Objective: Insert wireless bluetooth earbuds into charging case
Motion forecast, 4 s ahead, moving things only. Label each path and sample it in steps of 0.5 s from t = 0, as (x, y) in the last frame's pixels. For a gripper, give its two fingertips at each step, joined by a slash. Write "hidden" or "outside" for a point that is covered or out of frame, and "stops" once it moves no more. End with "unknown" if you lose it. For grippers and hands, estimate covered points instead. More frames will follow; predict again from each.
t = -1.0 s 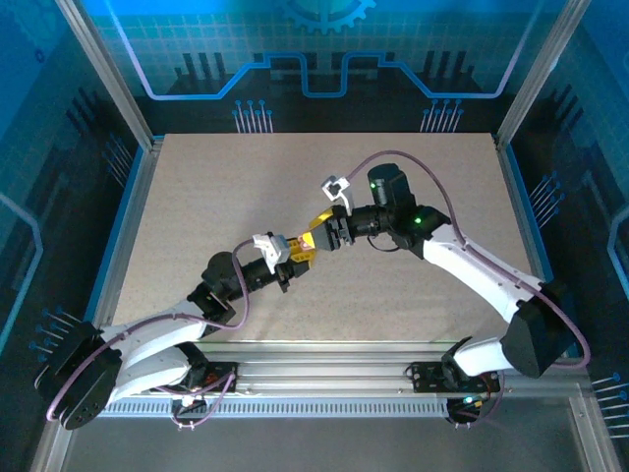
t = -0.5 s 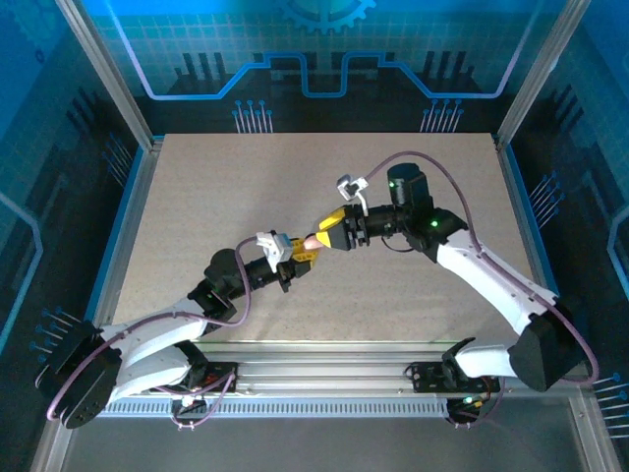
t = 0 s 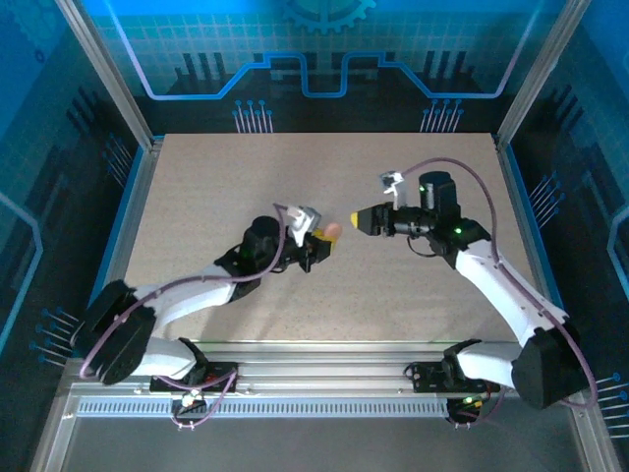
pink earbud charging case: (332, 232) hidden hidden (349, 257) stops
robot's left gripper: (331, 237)/(335, 240) (354, 250)/(358, 251) (353, 262)/(357, 263) (338, 260)/(353, 263) (248, 205)/(284, 209) (200, 226)/(235, 226) (198, 224)/(232, 223) stops
robot's right gripper: (354, 212)/(364, 211) (392, 222)/(404, 227) (394, 230)/(406, 235) (400, 229)/(413, 235) (412, 228)/(445, 235) (417, 225)/(451, 226) (409, 221)/(442, 219) stops

